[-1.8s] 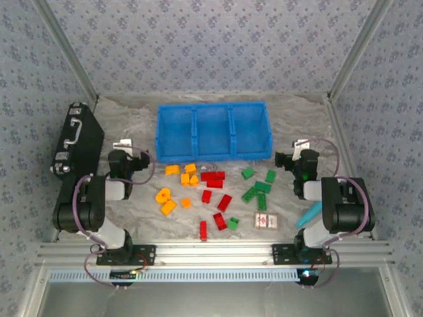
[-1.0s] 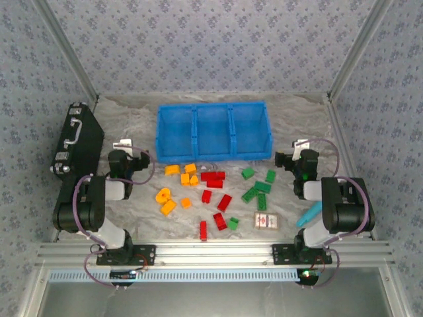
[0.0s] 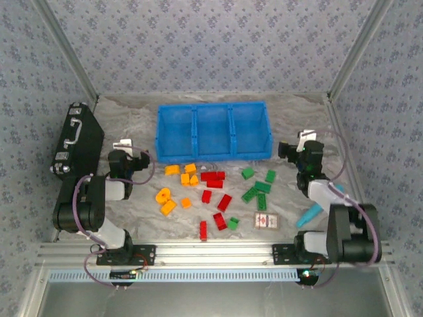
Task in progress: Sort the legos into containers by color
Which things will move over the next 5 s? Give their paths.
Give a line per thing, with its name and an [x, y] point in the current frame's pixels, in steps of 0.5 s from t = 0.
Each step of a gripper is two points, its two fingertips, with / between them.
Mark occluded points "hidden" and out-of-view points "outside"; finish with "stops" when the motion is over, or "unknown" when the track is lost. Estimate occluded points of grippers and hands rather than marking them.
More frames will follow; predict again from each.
robot's left gripper: [120, 153]/[143, 151] [120, 153]/[143, 151] [123, 113]/[152, 112] [149, 149]/[173, 162] [145, 170]/[166, 187] [143, 178]/[164, 196] [146, 178]/[166, 195] [158, 176]/[178, 189] [161, 175]/[181, 187] [174, 182]/[193, 196] [190, 185]/[210, 197]
robot's right gripper: [285, 143]/[308, 144] [256, 163]/[279, 160] [235, 191]/[257, 191] [219, 198]/[241, 202] [209, 200]/[229, 203] [217, 203]/[233, 207] [224, 202]/[233, 205] [227, 197]/[234, 197] [239, 154]/[246, 154] [241, 141]/[248, 141] [243, 136]/[253, 137]

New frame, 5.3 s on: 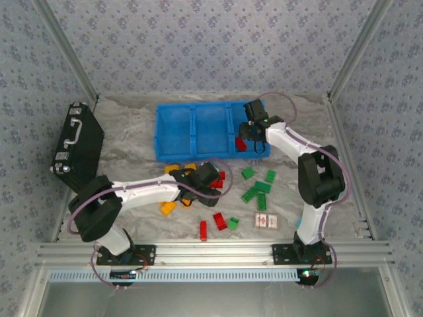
robot's left gripper: [197, 187]/[214, 196] [201, 195]/[211, 199] [215, 177]/[221, 180] [239, 129]/[245, 131] [244, 132]/[250, 134] [246, 135]/[256, 139] [246, 139]/[257, 144] [223, 137]/[236, 144] [163, 158]/[178, 162] [151, 185]/[165, 187] [168, 207]/[182, 208]
robot's right gripper: [244, 133]/[256, 134] [253, 129]/[264, 130] [269, 169]/[282, 172] [264, 189]/[277, 192] [263, 202]/[276, 206] [259, 201]/[272, 204] [259, 203]/[269, 204] [258, 197]/[263, 198] [224, 152]/[230, 151] [210, 141]/[215, 140] [205, 139]/[214, 136]

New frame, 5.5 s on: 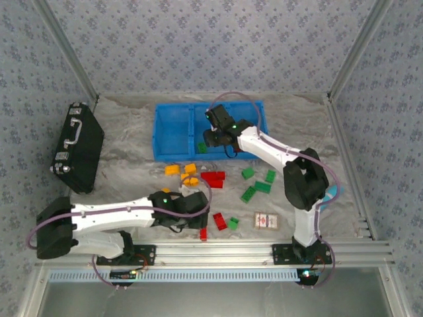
narrow red lego brick: [203, 230] hidden hidden hidden [224, 109] hidden hidden hidden [247, 127] [247, 127] hidden
red lego brick: [220, 221] [220, 221] [220, 221] [220, 221] [220, 221] hidden hidden hidden [229, 217] [239, 191] [246, 158]
small green lego brick: [233, 223] [233, 223] [233, 223] [233, 223] [233, 223] hidden hidden hidden [243, 220] stops
robot's left gripper: [188, 219]/[202, 220] [194, 227]/[207, 228] [198, 231]/[203, 231] [190, 157]/[195, 157] [218, 112]/[222, 113] [235, 126]/[239, 127] [233, 126]/[243, 128] [228, 107]/[240, 111] [190, 133]/[203, 137] [174, 159]/[186, 164] [198, 180]/[209, 188]
robot's right gripper: [210, 138]/[219, 135] [221, 139]/[231, 137] [229, 145]/[240, 143] [225, 182]/[236, 177] [213, 203]/[225, 196] [216, 219]/[228, 210] [215, 219]/[226, 209] [215, 218]/[225, 211] [220, 213]/[226, 209] [227, 189]/[234, 186] [246, 144]/[253, 143]

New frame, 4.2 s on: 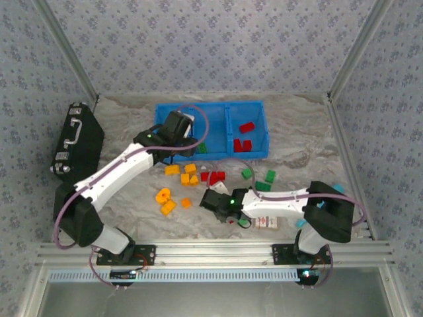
red lego brick: [229, 217] [246, 173] [247, 148] [246, 137] [248, 137] [249, 138] [249, 138] [249, 138] [249, 138] [249, 138] hidden
red lego brick: [215, 184] [215, 184] [215, 184] [215, 184] [216, 184] [219, 186] [222, 188] [223, 188] hidden [253, 128] hidden
robot's left gripper: [178, 140]/[192, 144] [178, 164]/[190, 169] [202, 182]/[213, 192] [209, 179]/[216, 193] [212, 178]/[218, 192] [215, 184]/[219, 194] [216, 188]/[221, 198] [216, 190]/[219, 196] [230, 141]/[235, 147] [245, 130]/[250, 135] [243, 136]/[248, 141]
robot's right gripper: [223, 209]/[229, 206] [238, 166]/[244, 164] [245, 135]/[251, 134] [242, 125]/[250, 124] [239, 124]/[250, 122] [247, 121]/[258, 120] [256, 120]/[269, 119] [267, 139]/[279, 140] [271, 171]/[283, 174] [271, 177]/[282, 181] [267, 176]/[278, 179]

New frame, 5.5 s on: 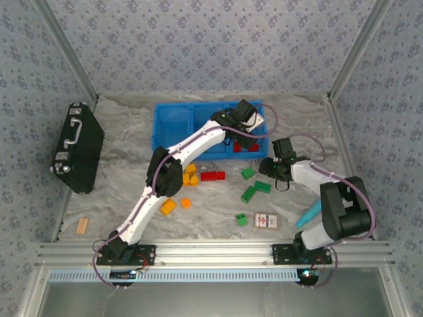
short green lego brick: hidden [266, 172] hidden hidden hidden hidden [206, 139] stops
robot's left gripper: [241, 134]/[250, 141] [241, 131]/[249, 139] [235, 116]/[245, 125] [196, 149]/[207, 155] [162, 174]/[175, 179] [152, 193]/[168, 194] [149, 196]/[167, 196] [154, 196]/[171, 197] [159, 197]/[171, 198] [163, 189]/[173, 190] [167, 135]/[178, 137]
robot's right gripper: [264, 169]/[274, 173] [264, 166]/[275, 169] [263, 169]/[272, 171] [260, 171]/[267, 172] [228, 136]/[235, 136] [208, 129]/[215, 128] [204, 131]/[215, 129] [205, 132]/[216, 129] [210, 131]/[221, 128] [225, 139]/[237, 136] [255, 177]/[268, 177]

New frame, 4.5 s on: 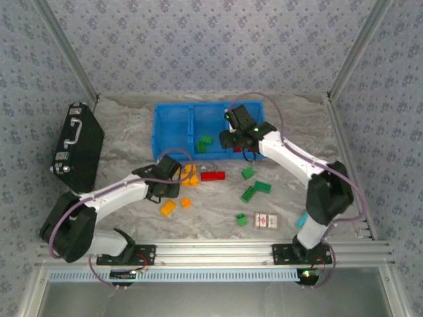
square green lego brick: [248, 173] [248, 173] [248, 173] [248, 173] [248, 173] hidden hidden hidden hidden hidden [221, 149]
robot's left gripper: [163, 189]/[174, 190] [167, 135]/[178, 136] [173, 131]/[183, 133] [173, 135]/[184, 136] [171, 134]/[187, 137] [162, 108]/[182, 111] [141, 129]/[163, 134] [138, 148]/[160, 152] [144, 180]/[164, 181] [154, 206]/[173, 206] [151, 209]/[171, 211]
robot's right gripper: [225, 139]/[238, 136] [255, 177]/[269, 177] [263, 186]/[277, 188] [265, 184]/[281, 186] [251, 175]/[266, 173] [240, 171]/[254, 169] [240, 175]/[252, 172] [243, 174]/[250, 172] [221, 142]/[229, 140] [214, 138]/[220, 136] [212, 138]/[222, 134]

